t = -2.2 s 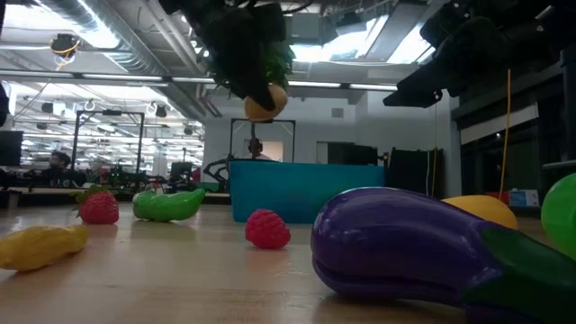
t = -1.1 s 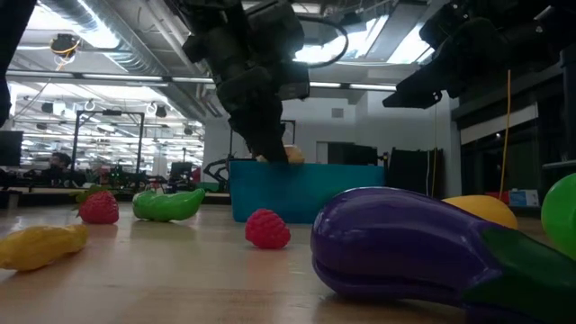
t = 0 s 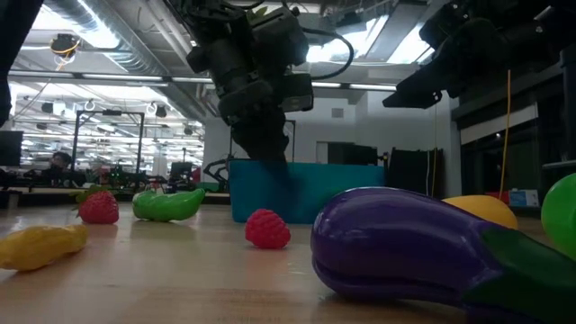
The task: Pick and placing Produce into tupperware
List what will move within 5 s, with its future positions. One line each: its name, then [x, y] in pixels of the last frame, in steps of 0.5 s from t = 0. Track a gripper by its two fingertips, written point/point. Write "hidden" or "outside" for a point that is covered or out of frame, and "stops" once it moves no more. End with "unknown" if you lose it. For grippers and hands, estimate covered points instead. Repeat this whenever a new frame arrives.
robot's left gripper: [291, 188]/[288, 184] [298, 151]/[294, 144] [284, 107]/[280, 98] [227, 110]/[231, 102] [195, 131]/[207, 128] [186, 153]/[197, 150] [186, 160]/[196, 159] [186, 189]/[194, 191] [180, 205]/[188, 207] [180, 210]/[187, 212] [179, 215]/[182, 217]

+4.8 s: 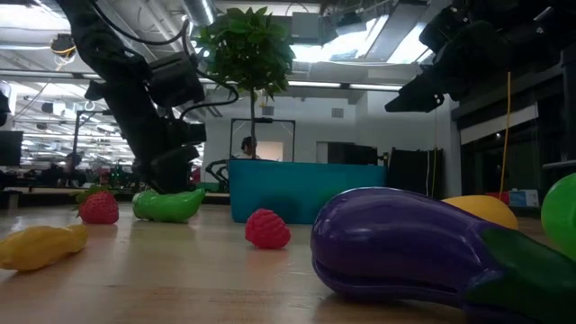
small red toy berry: hidden hidden [201, 188] [211, 121] [215, 77] [213, 53] [207, 33] [231, 56] [265, 84] [294, 122] [314, 152]
robot's left gripper: [178, 214]/[183, 217] [179, 216]/[179, 216] [192, 192]/[192, 192] [208, 121]/[208, 121] [216, 81]/[216, 81] [212, 64]/[212, 64] [206, 47]/[206, 47] [221, 71]/[221, 71] [263, 107]/[263, 107] [277, 131]/[277, 131] [306, 159]/[306, 159]
robot's right gripper: [399, 95]/[385, 110] [399, 95]/[385, 110] [399, 95]/[385, 110] [399, 96]/[385, 110] [399, 96]/[385, 109] [402, 100]/[387, 115] [402, 100]/[388, 115] [403, 101]/[389, 117] [406, 108]/[392, 122] [410, 113]/[395, 127] [412, 115]/[396, 129]

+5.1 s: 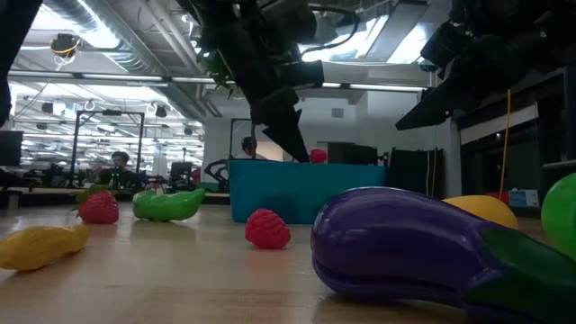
robot's left gripper: [305, 161]/[305, 161] [303, 162]/[304, 163] [305, 143]/[307, 143] [270, 123]/[273, 124] [227, 98]/[228, 97] [196, 93]/[195, 91] [184, 76]/[181, 72] [174, 80]/[169, 76] [164, 74]/[159, 71] [159, 72]/[155, 70] [158, 71]/[156, 70]
robot's right gripper: [412, 115]/[396, 128] [412, 116]/[396, 129] [412, 116]/[396, 129] [412, 113]/[396, 127] [414, 104]/[395, 121] [438, 52]/[406, 81] [456, 91]/[411, 111] [491, 148]/[434, 157] [504, 216]/[449, 209] [525, 285]/[456, 252] [507, 283]/[452, 256]

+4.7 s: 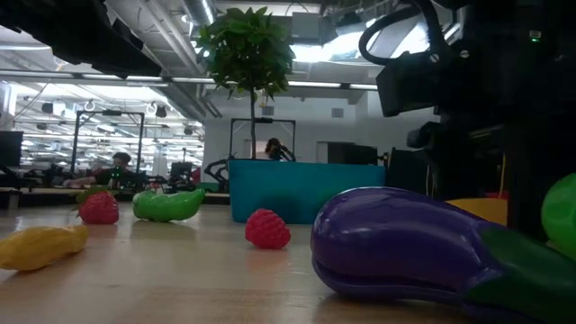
yellow-orange toy fruit wedge: [481, 218] [486, 220] [491, 221] [484, 196] [470, 154] [456, 112] [454, 84] [458, 52] [436, 52] [399, 72] [365, 86]
robot's right gripper: [514, 285]/[449, 252] [498, 280]/[455, 258] [485, 274]/[461, 262] [450, 191]/[436, 191] [420, 75]/[411, 86] [436, 88]/[427, 97] [448, 65]/[434, 78] [467, 31]/[445, 46] [440, 15]/[421, 29] [385, 66]/[378, 75] [354, 77]/[347, 85]

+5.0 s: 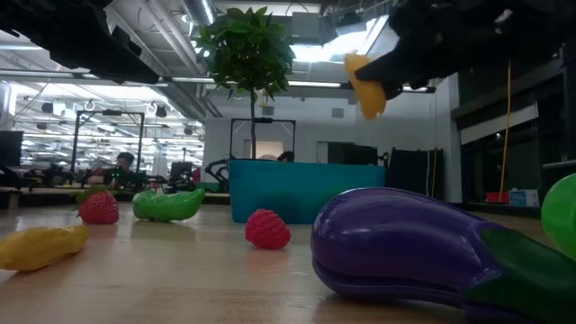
yellow-orange toy fruit wedge: [365, 86] [340, 95] [323, 104] [315, 126] [318, 149] hidden hidden hidden hidden hidden hidden
robot's left gripper: [157, 79]/[152, 77] [157, 80]/[151, 77] [154, 89]/[147, 86] [152, 90]/[148, 88] [150, 91]/[148, 90] [149, 91]/[149, 91] [150, 92]/[147, 91] [151, 92]/[146, 90] [147, 94]/[142, 93] [103, 48]/[101, 47] [92, 36]/[88, 34]
robot's right gripper: [354, 77]/[347, 85] [329, 88]/[322, 98] [313, 98]/[305, 111] [311, 119]/[303, 131] [317, 155]/[311, 164] [319, 179]/[315, 187] [323, 192]/[318, 201] [325, 169]/[321, 184] [308, 113]/[302, 132] [296, 72]/[286, 90] [319, 48]/[306, 68]

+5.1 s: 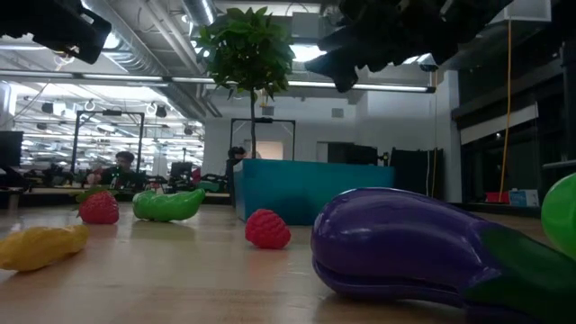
green toy pea pod: [167, 206] [167, 206] [167, 206] [167, 206] [167, 206] [167, 206] [167, 206] [167, 206] [167, 206] [178, 180] [206, 85]
robot's left gripper: [97, 39]/[91, 35] [131, 76]/[107, 65] [131, 81]/[101, 67] [157, 125]/[139, 116] [179, 149]/[153, 147] [183, 182]/[155, 182] [172, 213]/[142, 215] [173, 225]/[149, 230] [168, 226]/[156, 229] [178, 204]/[168, 206] [225, 89]/[219, 85]
robot's right gripper: [318, 47]/[305, 66] [318, 45]/[305, 65] [319, 48]/[307, 69] [331, 71]/[318, 91] [345, 90]/[331, 109] [350, 96]/[336, 114] stops

